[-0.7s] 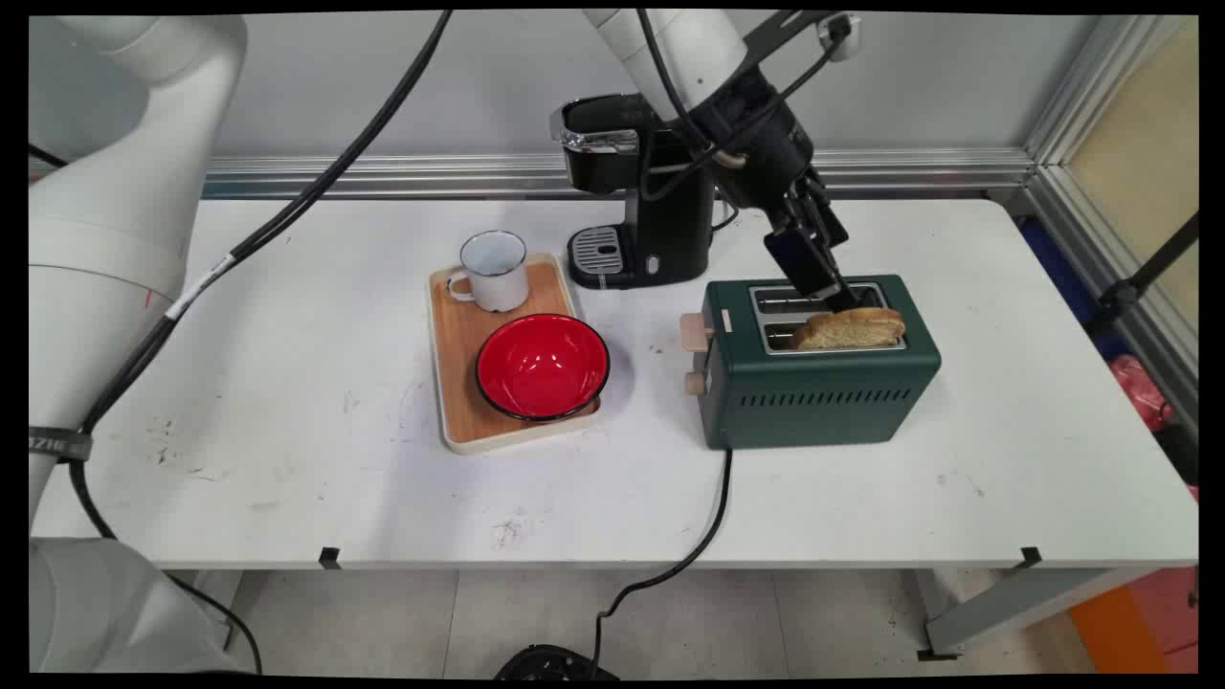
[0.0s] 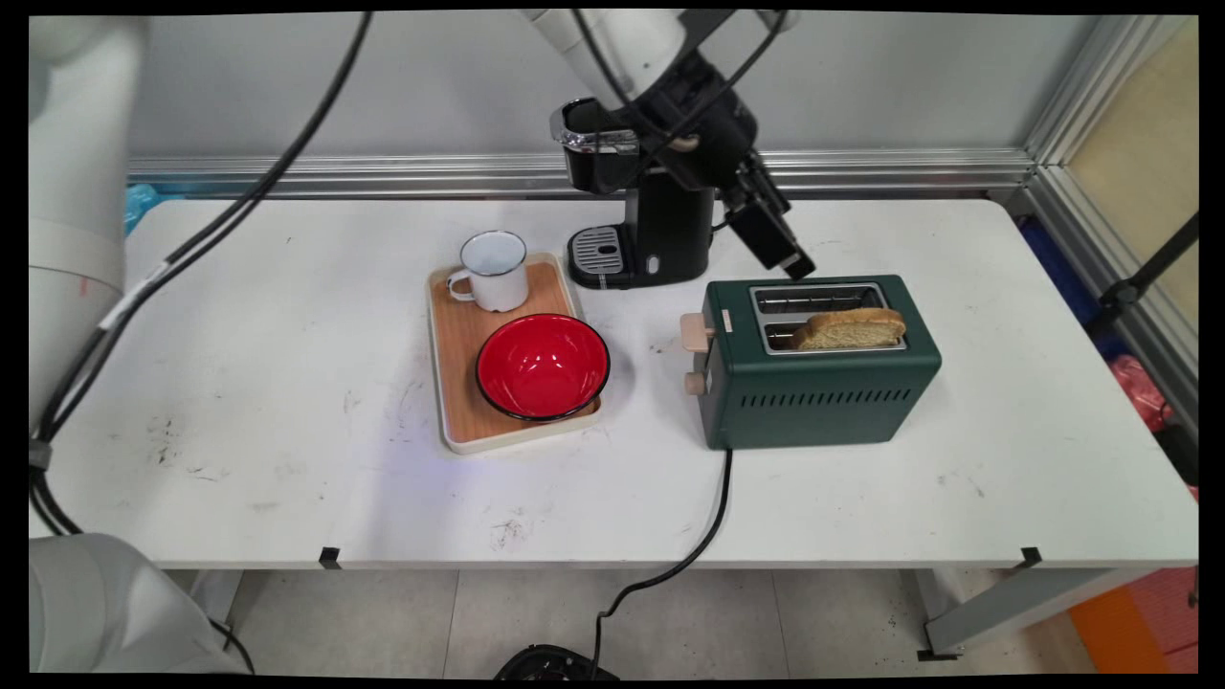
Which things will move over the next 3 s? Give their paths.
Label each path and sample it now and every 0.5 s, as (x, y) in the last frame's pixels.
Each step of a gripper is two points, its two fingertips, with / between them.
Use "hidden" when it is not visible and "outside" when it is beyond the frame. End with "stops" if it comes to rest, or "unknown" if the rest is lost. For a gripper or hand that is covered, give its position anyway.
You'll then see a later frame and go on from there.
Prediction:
black robot gripper: (796, 278)/(812, 266) (753, 283)/(768, 271) (725, 291)/(739, 281) (706, 316)/(719, 306) (701, 325)/(715, 316) (698, 333)/(711, 325) (695, 341)/(708, 333)

